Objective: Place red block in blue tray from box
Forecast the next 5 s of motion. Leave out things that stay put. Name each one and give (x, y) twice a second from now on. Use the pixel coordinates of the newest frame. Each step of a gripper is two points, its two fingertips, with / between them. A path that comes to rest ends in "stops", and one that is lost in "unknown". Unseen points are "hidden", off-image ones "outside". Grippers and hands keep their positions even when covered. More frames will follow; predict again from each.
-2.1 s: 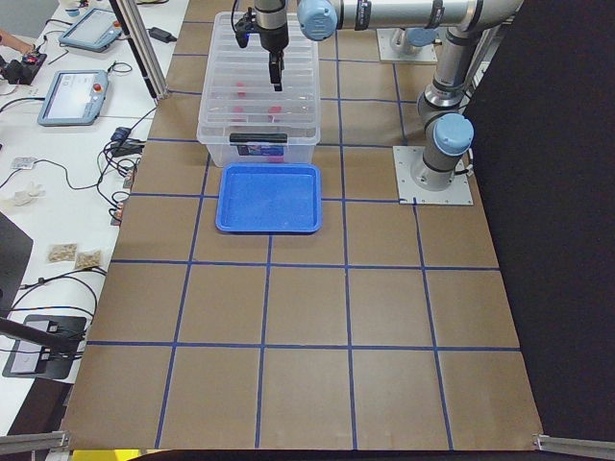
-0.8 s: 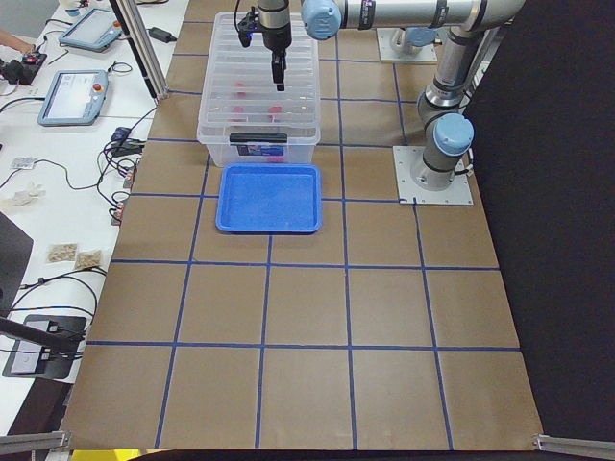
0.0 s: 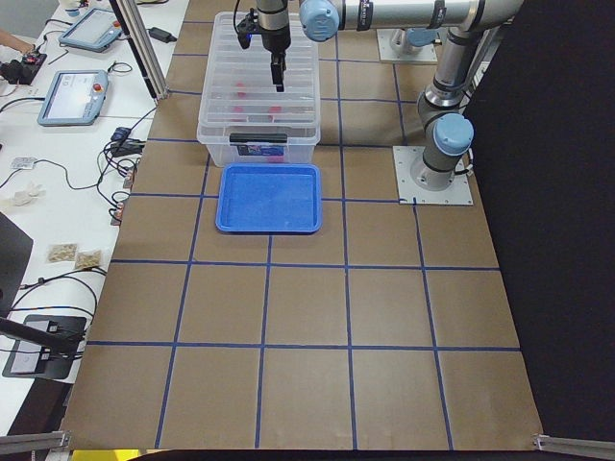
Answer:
clear plastic box lid: (261, 68) (262, 64) (262, 60) (262, 53) (262, 44) (263, 39) (263, 34) stops
robot's left gripper: (281, 92)/(283, 72) (280, 92)/(282, 72) (280, 93)/(282, 73) (280, 92)/(282, 73) (272, 97)/(274, 77) (267, 110)/(271, 91) (270, 125)/(275, 110) (272, 135)/(277, 122) (270, 144)/(275, 131) (270, 148)/(275, 135) (270, 150)/(274, 138)
robot's right gripper: (267, 22)/(270, 9) (267, 21)/(268, 8) (267, 14)/(268, 1) (267, 4)/outside outside outside outside outside outside outside outside

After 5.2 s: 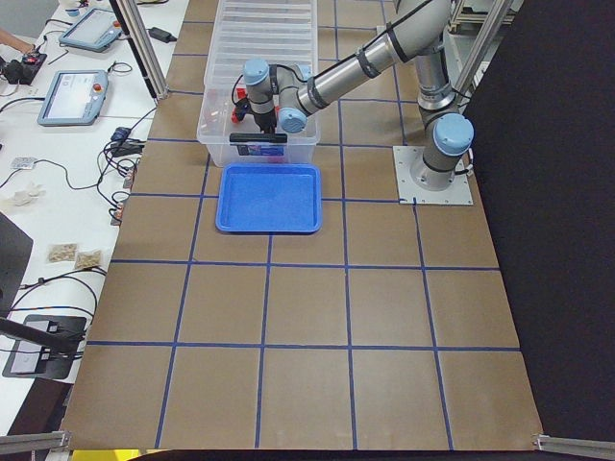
red block: hidden hidden (269, 122) (268, 137) (267, 152) (266, 168) (266, 191) (267, 198) (268, 203) stops
robot's left gripper: (270, 150)/(274, 139) (269, 140)/(271, 135) (268, 124)/(270, 119) (268, 117)/(270, 111) (261, 122)/(263, 116) (265, 172)/(266, 165) (267, 198)/(268, 191) (269, 206)/(271, 198) (267, 211)/(269, 194) (256, 194)/(258, 170) (258, 137)/(259, 114)

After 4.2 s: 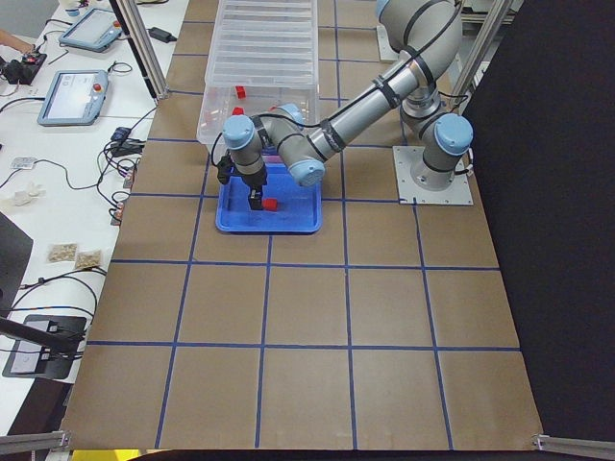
clear plastic box lid: (263, 34) (263, 34) (263, 34) (263, 34) (263, 34) (263, 35) (263, 38) (263, 44) (263, 50) (263, 56) (263, 62)
robot's left gripper: (262, 210)/(266, 187) (253, 176)/(256, 152) (263, 117)/(264, 95) (276, 95)/(278, 75) (285, 93)/(287, 73) stops
robot's right gripper: outside outside outside outside outside outside outside outside (271, 2)/outside (270, 7)/outside (269, 12)/(270, 0)

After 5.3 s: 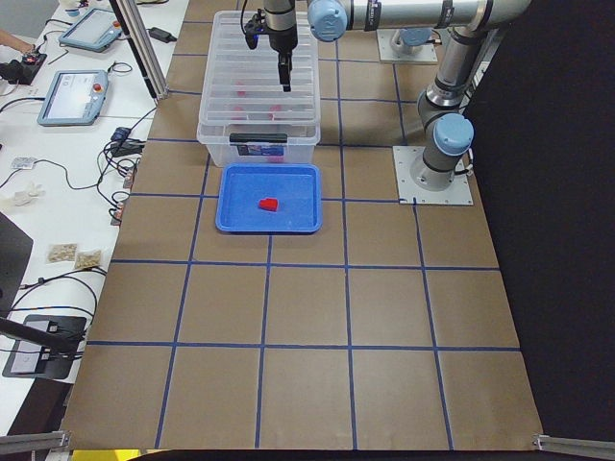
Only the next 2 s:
robot's right gripper: (268, 14)/(269, 2) (267, 14)/(268, 2) outside outside outside

